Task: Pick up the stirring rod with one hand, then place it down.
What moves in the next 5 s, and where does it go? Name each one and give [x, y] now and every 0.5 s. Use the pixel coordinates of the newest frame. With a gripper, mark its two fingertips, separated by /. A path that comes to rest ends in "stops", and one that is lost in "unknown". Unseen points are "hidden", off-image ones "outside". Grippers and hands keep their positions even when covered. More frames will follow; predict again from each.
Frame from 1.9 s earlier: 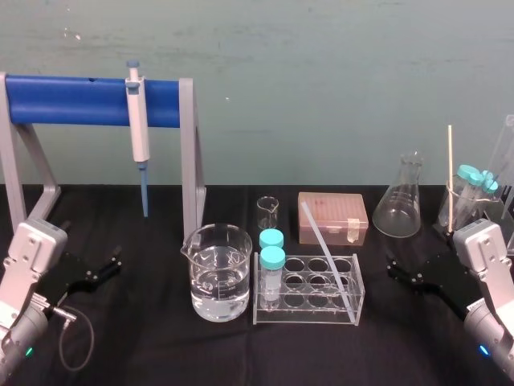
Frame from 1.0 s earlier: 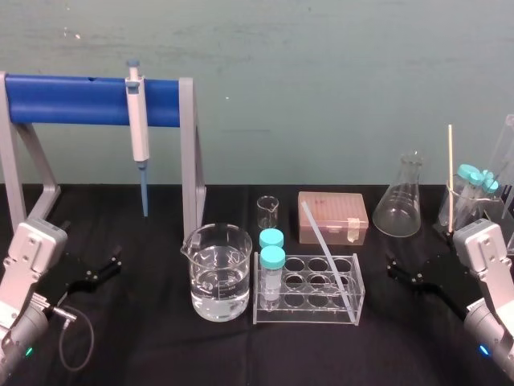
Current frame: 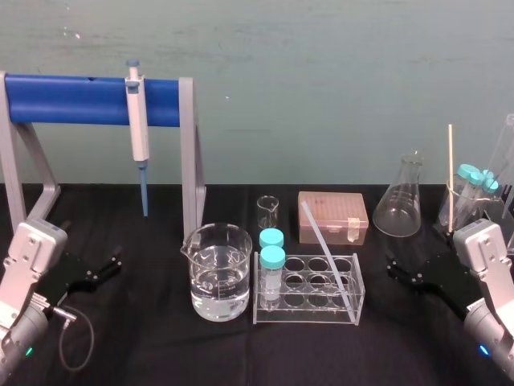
robot's right gripper: [385, 249]/[429, 226] [385, 249]/[429, 226] [374, 245]/[417, 219] [342, 241]/[383, 210] [320, 235]/[357, 202] [309, 227]/[344, 197] [301, 230]/[332, 203] [294, 238]/[324, 211] [294, 239]/[323, 212] [297, 235]/[319, 215] [306, 229]/[314, 222]

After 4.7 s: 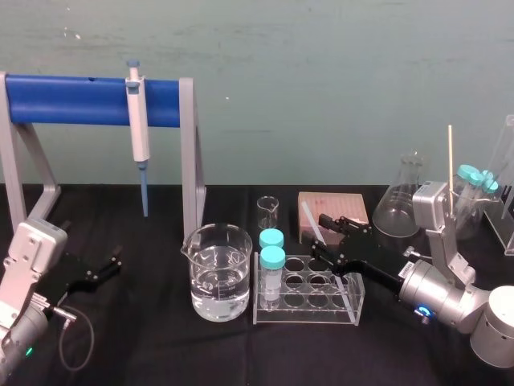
translucent white stirring rod: [328, 261] [330, 261] [331, 255] [333, 229] [334, 202] [347, 205] [361, 207] [369, 209] stops
robot's right gripper: [301, 232]/[316, 218] [310, 227]/[313, 225] [310, 227]/[313, 225] [311, 204]/[314, 202] [320, 167]/[324, 164] [341, 163]/[345, 160] [358, 173]/[362, 171] [360, 177]/[364, 175] stops

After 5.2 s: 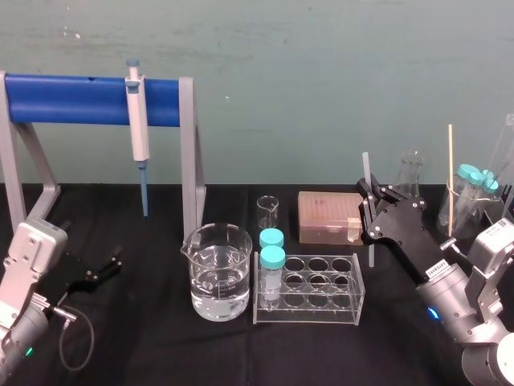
translucent white stirring rod: [369, 209] [369, 209] [369, 209] [369, 209] [363, 210] [346, 215] [338, 218] [335, 224] [333, 229] [332, 236] [332, 242]
robot's right gripper: [359, 178]/[363, 175] [359, 177]/[363, 175] [359, 177]/[363, 175] [359, 177]/[363, 175] [355, 179]/[359, 176] [334, 184]/[338, 181] [324, 189]/[328, 186] [323, 193]/[327, 190] [320, 199]/[323, 196] [317, 206]/[321, 203] [316, 212]/[319, 209]

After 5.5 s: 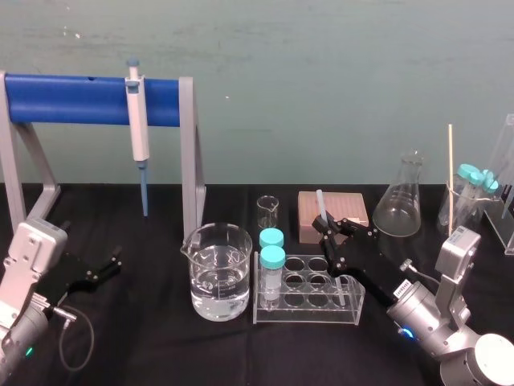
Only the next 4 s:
translucent white stirring rod: [332, 248] [332, 248] [330, 261] stops
robot's right gripper: [315, 216]/[318, 213] [315, 215]/[318, 212] [306, 218]/[322, 205] [298, 225]/[330, 199] [302, 216]/[338, 188] [357, 185]/[401, 172] [379, 216]/[420, 216] stops

